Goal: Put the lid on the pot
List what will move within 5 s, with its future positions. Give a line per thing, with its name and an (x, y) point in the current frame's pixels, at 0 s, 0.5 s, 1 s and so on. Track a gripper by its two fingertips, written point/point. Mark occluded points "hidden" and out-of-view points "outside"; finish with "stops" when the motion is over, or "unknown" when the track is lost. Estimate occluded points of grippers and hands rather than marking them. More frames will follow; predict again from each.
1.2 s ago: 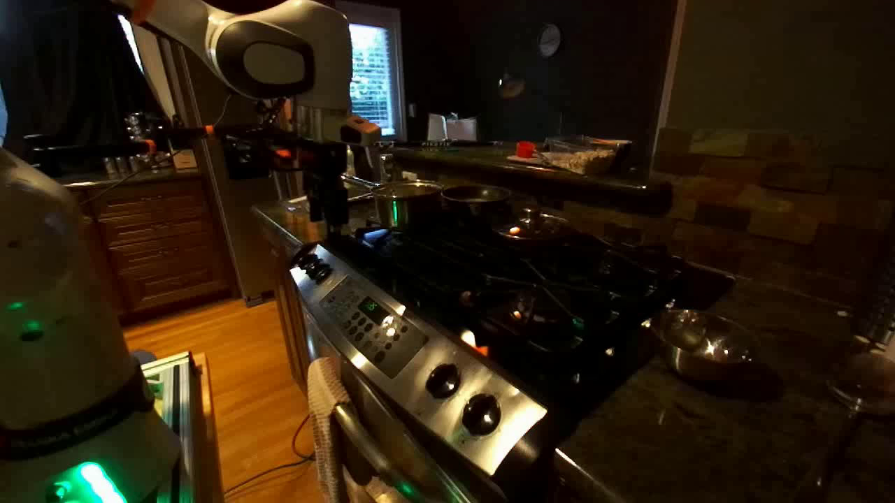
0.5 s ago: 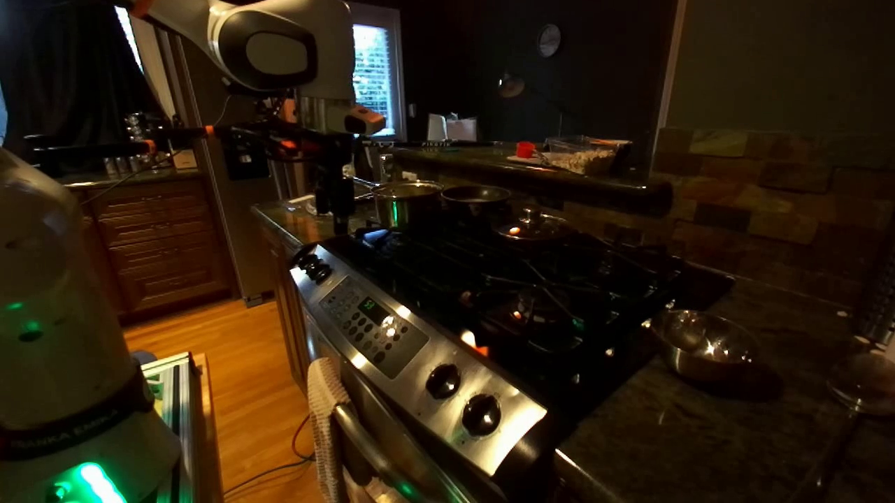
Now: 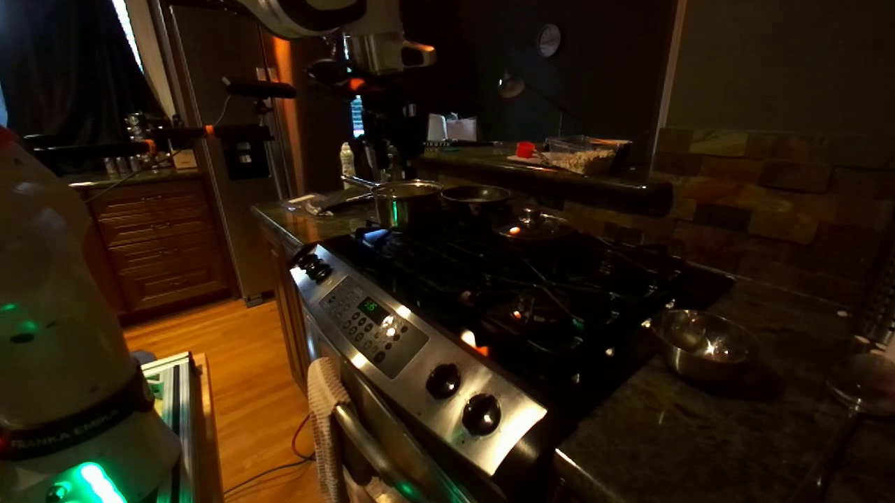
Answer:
glass pot lid: (531, 226) (531, 226) (531, 226) (531, 226) (531, 226) (531, 226) (531, 226) (531, 226) (531, 227) (530, 226) (531, 203)
black robot gripper: (373, 170)/(406, 177) (445, 162)/(482, 167) (485, 176)/(526, 182) (486, 174)/(527, 180) (494, 183)/(534, 190) (505, 200)/(544, 208) (513, 210)/(544, 218) (518, 215)/(538, 220) (520, 216)/(530, 219) (520, 214)/(530, 216) (523, 190)/(533, 193)

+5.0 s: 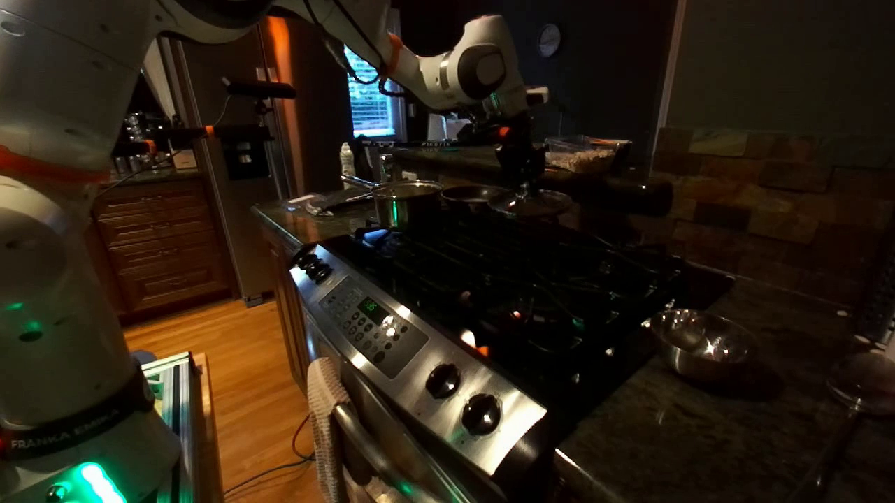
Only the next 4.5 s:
glass pot lid: (531, 203) (503, 175) (494, 179) (486, 184) (478, 190) stops
black robot gripper: (523, 190)/(533, 193) (498, 165)/(508, 167) (489, 168)/(499, 170) (481, 174)/(491, 175) (473, 179)/(482, 180) (469, 183)/(480, 184) (461, 180)/(487, 183) (459, 168)/(493, 171) (465, 153)/(499, 156) (468, 141)/(503, 144)

